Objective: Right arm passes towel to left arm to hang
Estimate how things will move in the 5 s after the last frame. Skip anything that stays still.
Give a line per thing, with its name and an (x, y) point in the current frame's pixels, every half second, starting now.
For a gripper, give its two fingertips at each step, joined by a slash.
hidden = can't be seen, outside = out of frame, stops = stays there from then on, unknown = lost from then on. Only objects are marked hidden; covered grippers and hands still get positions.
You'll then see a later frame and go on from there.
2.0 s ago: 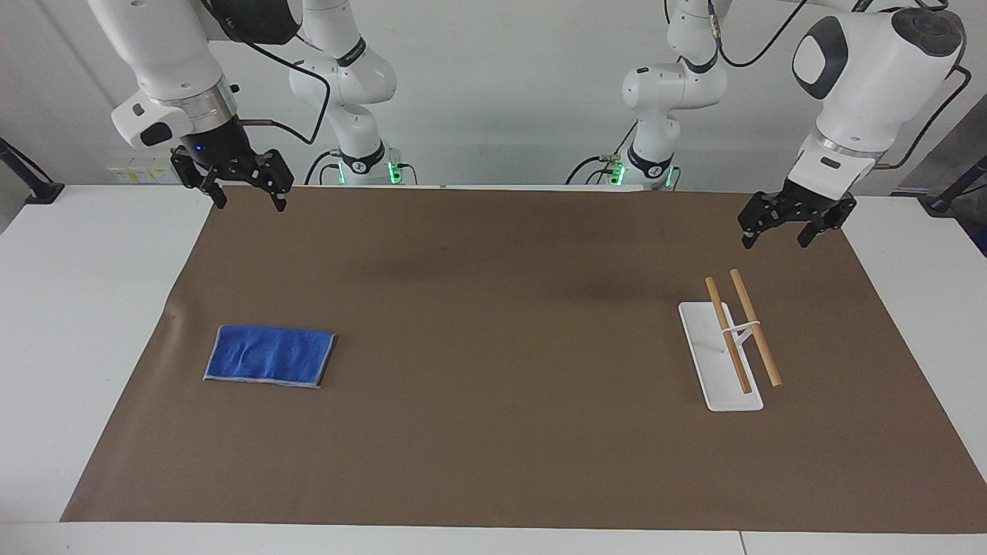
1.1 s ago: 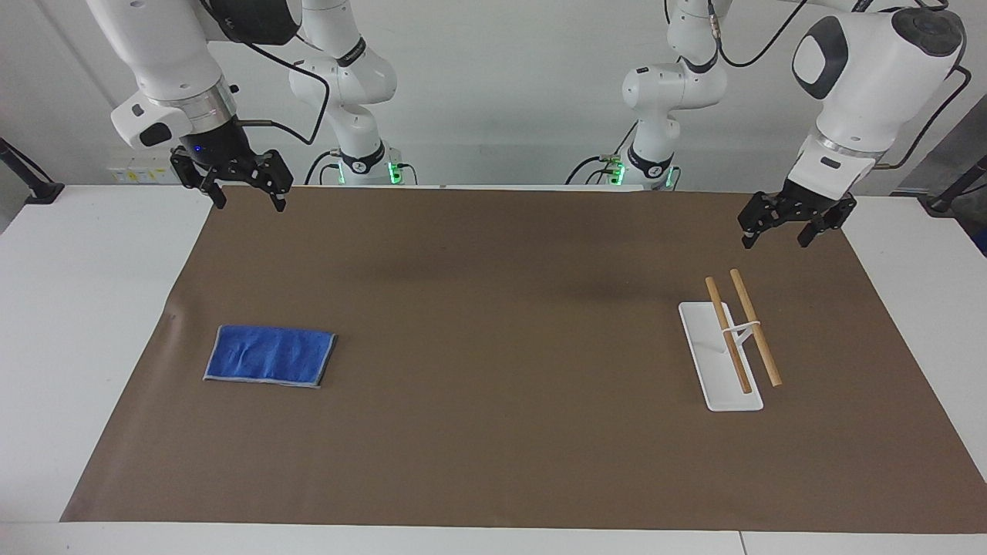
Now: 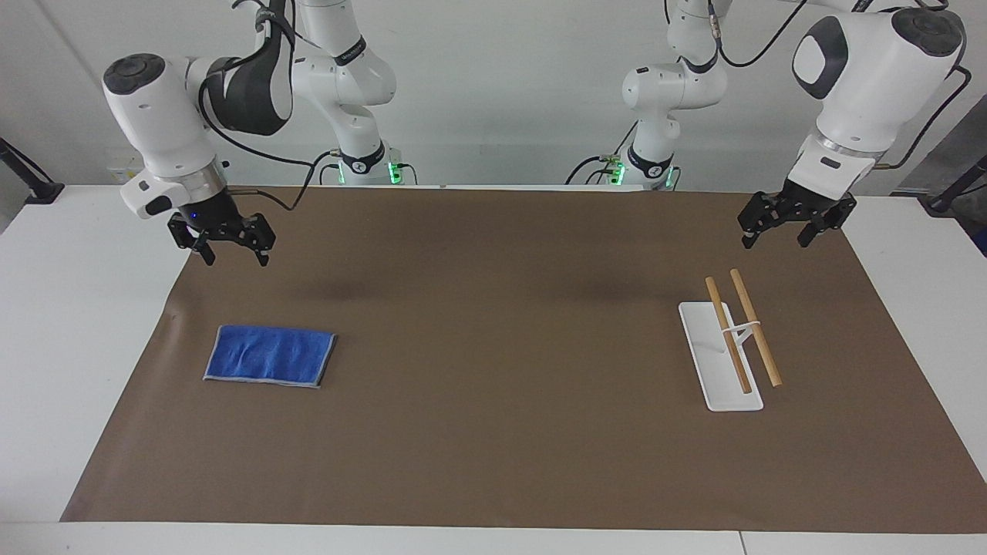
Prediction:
blue towel: (270, 356) (270, 356) (270, 356) (270, 356) (270, 358) (273, 359) (280, 361) (301, 342) (415, 307) (438, 299) (497, 279)
robot's left gripper: (749, 245)/(801, 243) (749, 245)/(801, 243) (749, 245)/(801, 243) (749, 245)/(801, 243) (749, 245)/(801, 243) (749, 245)/(801, 243) (749, 245)/(801, 243) (749, 245)/(801, 243) (749, 245)/(801, 243) (748, 245)/(800, 243) (692, 253)/(727, 246)
robot's right gripper: (213, 262)/(263, 262) (226, 315)/(273, 316) (236, 342)/(281, 343) (247, 347)/(290, 347) (254, 357)/(287, 357) (272, 360)/(273, 360) (278, 350)/(278, 350) (334, 317)/(334, 317) (418, 295)/(418, 295) (465, 277)/(465, 277) (506, 268)/(506, 268)

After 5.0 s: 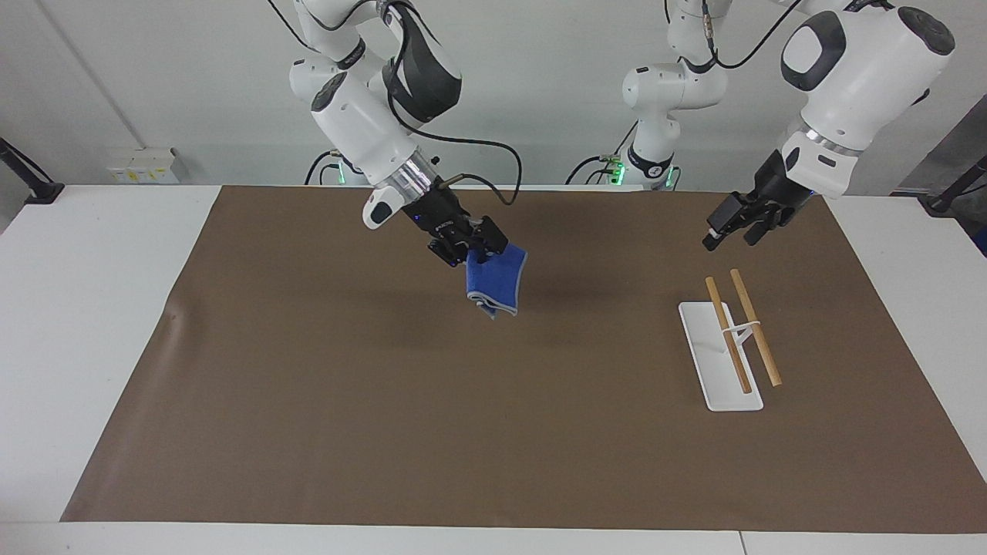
blue towel: (495, 279) (518, 276) (518, 276) (518, 276) (517, 276) (517, 276) (514, 276) (515, 276) (531, 284) (603, 315) (670, 326)
robot's left gripper: (697, 251)/(733, 244) (637, 276)/(656, 262) (604, 285)/(610, 266) (561, 276)/(565, 256) (533, 269)/(540, 249) (533, 271)/(536, 254) (532, 271)/(533, 264) (535, 270)/(535, 269) (551, 278)/(552, 277) (611, 302)/(612, 301) (706, 320)/(706, 320)
robot's right gripper: (503, 269)/(503, 269) (513, 267)/(513, 267) (513, 268)/(513, 268) (513, 268)/(513, 268) (513, 268)/(513, 268) (513, 268)/(513, 268) (513, 268)/(513, 268) (512, 268)/(514, 267) (495, 268)/(525, 260) (457, 267)/(494, 260) (406, 250)/(450, 245)

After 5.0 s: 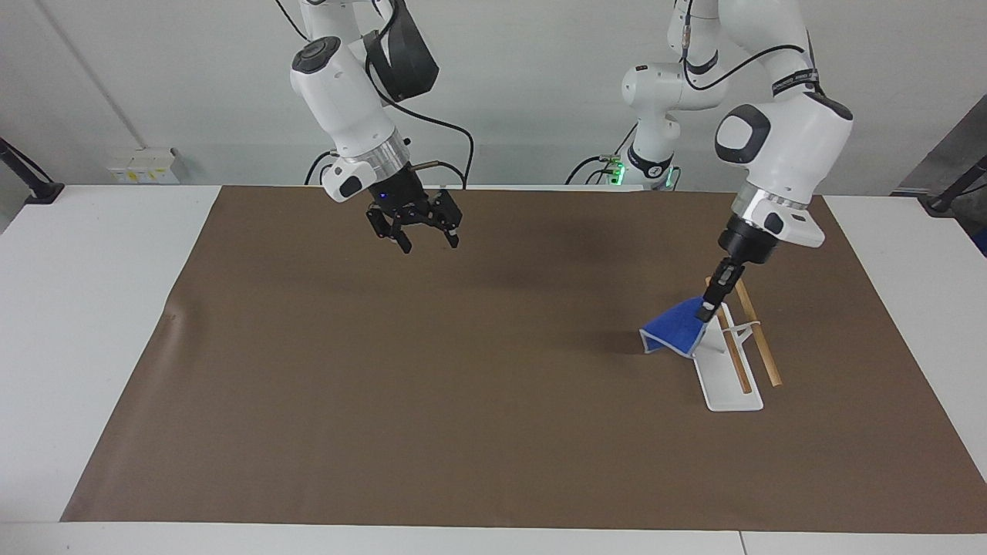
blue towel: (676, 327) (734, 333) (760, 327) (751, 330) (741, 331) (737, 330) stops
robot's left gripper: (715, 321)/(715, 320) (772, 323)/(772, 322) (824, 319)/(824, 318) (809, 320)/(809, 320) (789, 317)/(790, 316) (780, 312)/(780, 311) (782, 315)/(792, 300) (808, 291)/(832, 271) (814, 249)/(850, 231) (736, 244)/(782, 233) (741, 241)/(791, 234)
robot's right gripper: (405, 250)/(449, 245) (376, 251)/(423, 247) (305, 238)/(355, 238) (239, 205)/(293, 211) (216, 201)/(271, 209) stops

